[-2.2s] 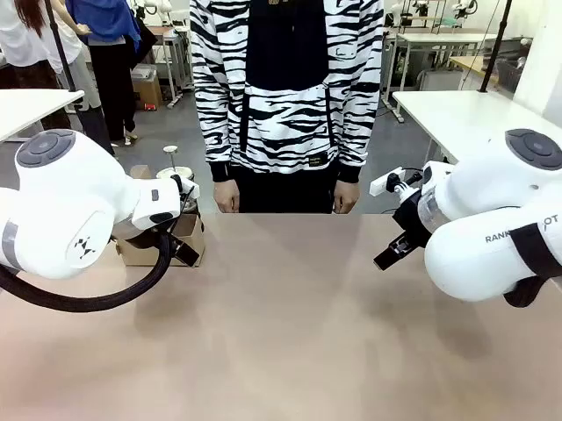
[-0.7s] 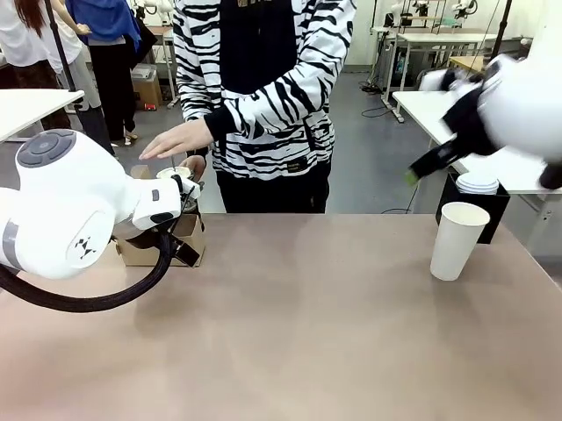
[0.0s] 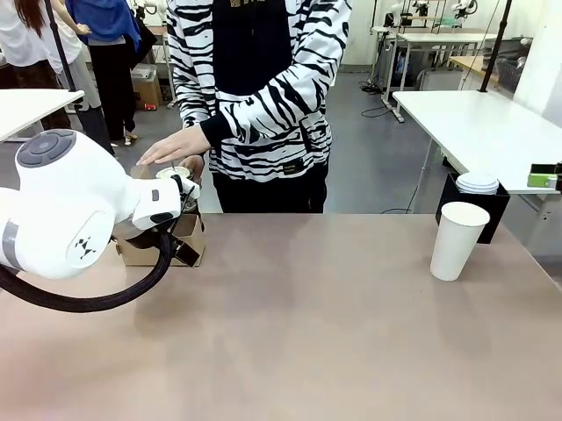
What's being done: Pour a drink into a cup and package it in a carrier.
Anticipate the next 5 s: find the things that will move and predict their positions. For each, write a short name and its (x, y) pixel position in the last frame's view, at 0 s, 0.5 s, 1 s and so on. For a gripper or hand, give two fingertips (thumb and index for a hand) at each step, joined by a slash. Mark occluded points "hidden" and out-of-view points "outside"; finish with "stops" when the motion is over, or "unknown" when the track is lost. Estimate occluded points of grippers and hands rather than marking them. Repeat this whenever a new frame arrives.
white paper cup: (458, 240) (458, 240) (458, 240) (458, 240) (458, 240) (457, 240) (451, 238) (441, 234) (442, 233) (419, 193) (366, 187)
glass French press: (180, 195) (180, 195) (180, 195) (180, 195) (180, 195) (182, 194) (193, 181) (216, 142) (230, 139) (234, 137) (255, 127)
hand on the left: (186, 167)/(190, 179) (187, 168)/(190, 179) (187, 169)/(191, 180) (187, 169)/(191, 180) (187, 169)/(191, 180) (188, 166)/(189, 177) (192, 146)/(185, 158) (204, 111)/(199, 126) (213, 107)/(212, 127) (219, 105)/(217, 125) (242, 96)/(240, 114)
hand on the right: (156, 161)/(137, 164) (161, 167)/(144, 167) (164, 172)/(149, 171) (166, 175)/(151, 173) (167, 175)/(151, 175) (169, 173)/(152, 172) (182, 150)/(164, 152) (211, 103)/(197, 106) (219, 86)/(217, 103) (227, 89)/(222, 99) (259, 83)/(254, 83)
robot's right gripper: (530, 168)/(526, 176) (524, 177)/(520, 185) (520, 215)/(531, 223) (502, 228)/(511, 244) (481, 228)/(482, 245) (459, 234)/(459, 251) (432, 236)/(431, 252) (422, 233)/(421, 248) (422, 233)/(421, 246) (399, 193)/(394, 205) (352, 190)/(343, 199)

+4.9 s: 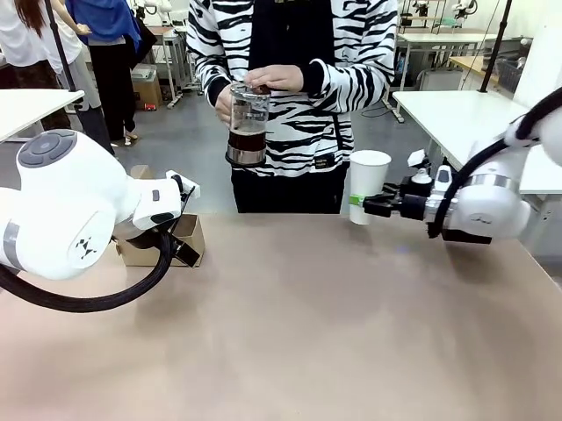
white paper cup: (368, 186) (360, 192) stops
glass French press: (248, 125) (285, 132) (317, 142) (324, 151) (323, 156) (326, 155) (326, 154) (325, 153) (326, 154) (308, 157) (234, 166)
hand on the left: (234, 95)/(233, 113) (272, 104)/(270, 119) (307, 114)/(304, 127) (324, 121)/(318, 134) (334, 124)/(326, 137) (342, 120)/(333, 135) (344, 119)/(336, 134) (343, 119)/(335, 134) (334, 122)/(327, 136) (296, 129)/(294, 143) (233, 135)/(227, 150)
hand on the right: (253, 82)/(245, 82) (281, 84)/(289, 91) (310, 95)/(329, 105) (322, 105)/(345, 122) (327, 111)/(355, 136) (333, 112)/(367, 145) (336, 112)/(368, 146) (335, 111)/(365, 142) (329, 105)/(355, 133) (299, 100)/(319, 126) (234, 115)/(220, 128)
robot's right gripper: (357, 188)/(348, 198) (347, 194)/(337, 204) stops

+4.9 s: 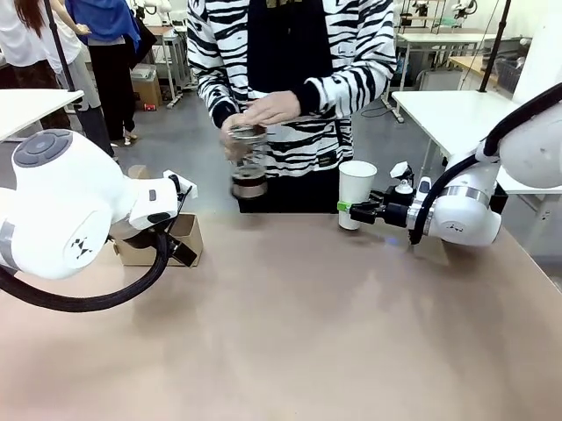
glass French press: (249, 160) (177, 186) (172, 194) stops
hand on the left: (244, 129)/(239, 145) (187, 158)/(180, 169) (184, 164)/(177, 175) (201, 182)/(193, 193) (223, 203)/(214, 213) (244, 215)/(236, 225) (274, 207)/(269, 218) (317, 196)/(321, 208) (330, 211)/(337, 224) (335, 217)/(344, 231) (330, 214)/(339, 230)
hand on the right: (249, 106)/(234, 122) (177, 150)/(160, 153) (171, 161)/(151, 164) (226, 166)/(214, 172) (296, 169)/(295, 178) (361, 169)/(369, 179) (451, 159)/(469, 168) (452, 161)/(463, 173) (378, 157)/(383, 172) (345, 160)/(351, 177) (348, 155)/(359, 172)

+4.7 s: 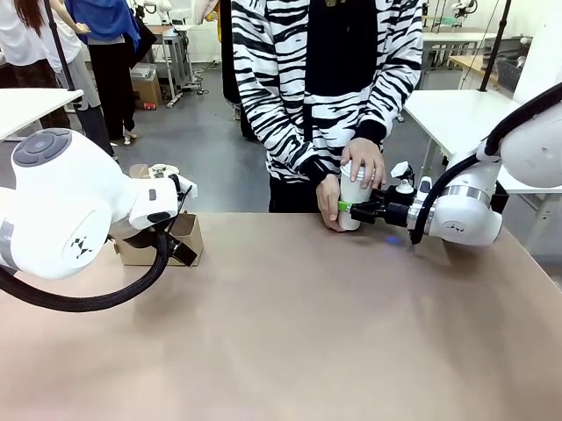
white paper cup: (355, 196) (355, 196) (355, 196) (355, 196) (359, 190) (385, 155) (428, 103) (445, 87) stops
glass French press: (171, 196) (171, 196) (171, 196) (171, 196) (171, 196) (172, 195) (216, 186) (327, 154) (400, 124) hidden hidden
white plastic lid: (359, 169) (359, 169) (359, 169) (359, 169) (363, 163) (392, 121) (439, 56) (460, 33) stops
hand on the left: (335, 217)/(344, 231) (328, 212)/(335, 229) (308, 205)/(313, 224) (236, 192)/(243, 206) (180, 175)/(188, 187) (166, 164)/(175, 177) (215, 158)/(217, 171) (316, 131)/(314, 145) (385, 106)/(385, 120) outside outside
hand on the right: (342, 163)/(352, 181) (352, 149)/(364, 167) (360, 138)/(374, 155) outside outside (362, 184)/(365, 192) (354, 181)/(356, 190) (354, 172)/(357, 181) outside outside outside
robot's left gripper: (194, 264)/(162, 243) (194, 264)/(162, 243) (194, 264)/(162, 243) (194, 264)/(162, 243) (194, 264)/(162, 243) (195, 264)/(162, 243) (195, 264)/(162, 243) (195, 264)/(162, 243) (195, 264)/(162, 243) (192, 261)/(159, 239) (163, 193)/(118, 178)
robot's right gripper: (348, 195)/(338, 205) (347, 195)/(338, 205) (347, 195)/(338, 205) (347, 195)/(338, 205) (348, 195)/(338, 205) (372, 156)/(364, 167) (414, 100)/(409, 111) (419, 95)/(417, 105) stops

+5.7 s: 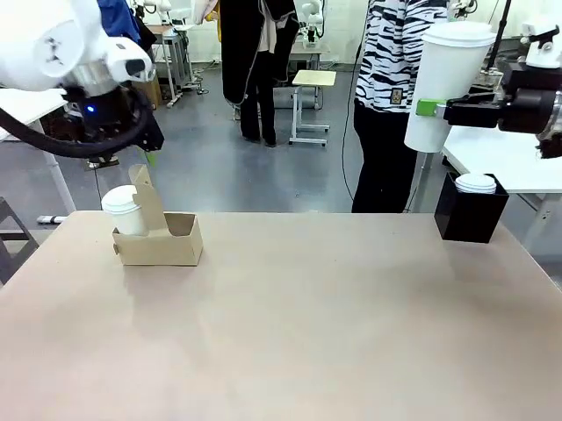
white paper cup: (445, 88) (445, 88) (445, 88) (445, 88) (445, 88) (445, 88) (445, 88) (445, 88) (445, 88) (445, 88) (416, 109)
glass French press: (485, 90) (490, 95) (493, 98) (493, 98) (493, 98) (493, 98) (493, 98) (493, 98) (493, 98) (493, 98) hidden
white plastic lid: (459, 34) (459, 34) (459, 34) (459, 34) (459, 34) (459, 34) (459, 34) (459, 34) (459, 34) (459, 34) (428, 57)
brown cardboard cup carrier: (158, 232) (158, 232) (158, 232) (159, 232) (166, 229) (199, 211) (242, 234) (280, 262) (282, 270) (284, 278) (284, 280)
white lidded paper cup: (130, 219) (130, 219) (131, 219) (133, 219) (138, 215) (167, 194) (212, 218) (252, 248) (255, 256) (258, 263) (258, 266)
hand on the left: outside outside outside outside outside (349, 128)/(344, 134) outside outside outside (271, 146)/(267, 153) (254, 156)/(251, 164)
hand on the right: outside outside outside outside (382, 132)/(389, 138) (388, 126)/(389, 133) (372, 127)/(371, 134) (355, 132)/(353, 139) (355, 144)/(354, 151) (356, 156)/(355, 163) (349, 156)/(349, 163)
robot's left gripper: (155, 161)/(106, 156) (167, 184)/(130, 181) (155, 185)/(142, 183) (150, 186)/(148, 185) (151, 185)/(150, 185) (178, 149)/(177, 149) (251, 180)/(250, 180) (284, 215)/(283, 215) (294, 237)/(293, 237) (295, 232)/(294, 232) (306, 217)/(286, 216)
robot's right gripper: (420, 96)/(417, 105) (420, 96)/(417, 105) (420, 96)/(417, 105) (420, 96)/(417, 105) (420, 96)/(417, 106) (420, 95)/(417, 105) (420, 95)/(417, 105) (420, 95)/(417, 105) (420, 95)/(417, 105) (420, 95)/(418, 105) (397, 112)/(400, 123)

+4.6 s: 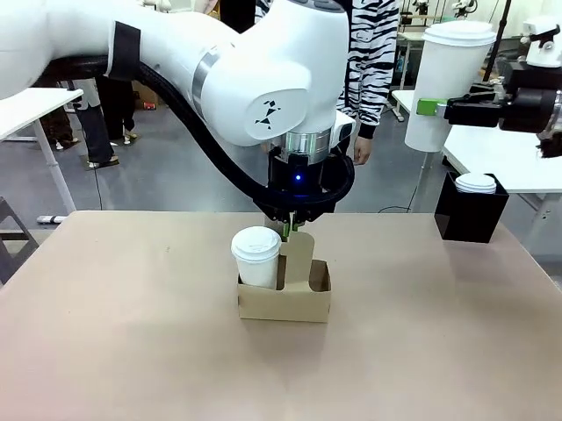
white paper cup: (445, 88) (409, 114) (354, 163) (349, 175) (334, 187) (320, 200) (310, 217) (307, 239) (307, 250) (308, 258) (308, 261)
white plastic lid: (459, 34) (421, 62) (361, 117) (354, 132) (338, 147) (323, 161) (312, 181) (308, 208) (308, 225) (309, 238) (307, 244)
hand on the left: (271, 146)/(267, 153) (250, 158)/(247, 167) (236, 167)/(233, 176) (256, 187)/(255, 196) (250, 196)/(247, 204) (244, 204)/(239, 212) (244, 209)/(238, 216) (251, 209)/(245, 216) (259, 207)/(252, 214) (264, 206)/(257, 211) (264, 205)/(257, 210)
hand on the right: (356, 159)/(356, 165) (347, 155)/(347, 162) (328, 163)/(329, 172) outside outside outside (353, 177)/(355, 187) (358, 186)/(361, 196) (364, 192)/(367, 201) (368, 196)/(372, 205) (367, 196)/(370, 206)
robot's left gripper: (295, 230)/(295, 230) (304, 210)/(282, 209) (233, 212)/(196, 193) (200, 222)/(165, 192) (200, 220)/(171, 191) (166, 233)/(152, 201) stops
robot's right gripper: (420, 95)/(418, 105) (381, 124)/(386, 136) (326, 169)/(344, 188) (322, 181)/(338, 201) (317, 188)/(331, 207) (295, 206)/(309, 222) (287, 223)/(305, 241) (283, 246)/(302, 265) (285, 264)/(305, 282) (288, 260)/(312, 283) (315, 241)/(337, 264)

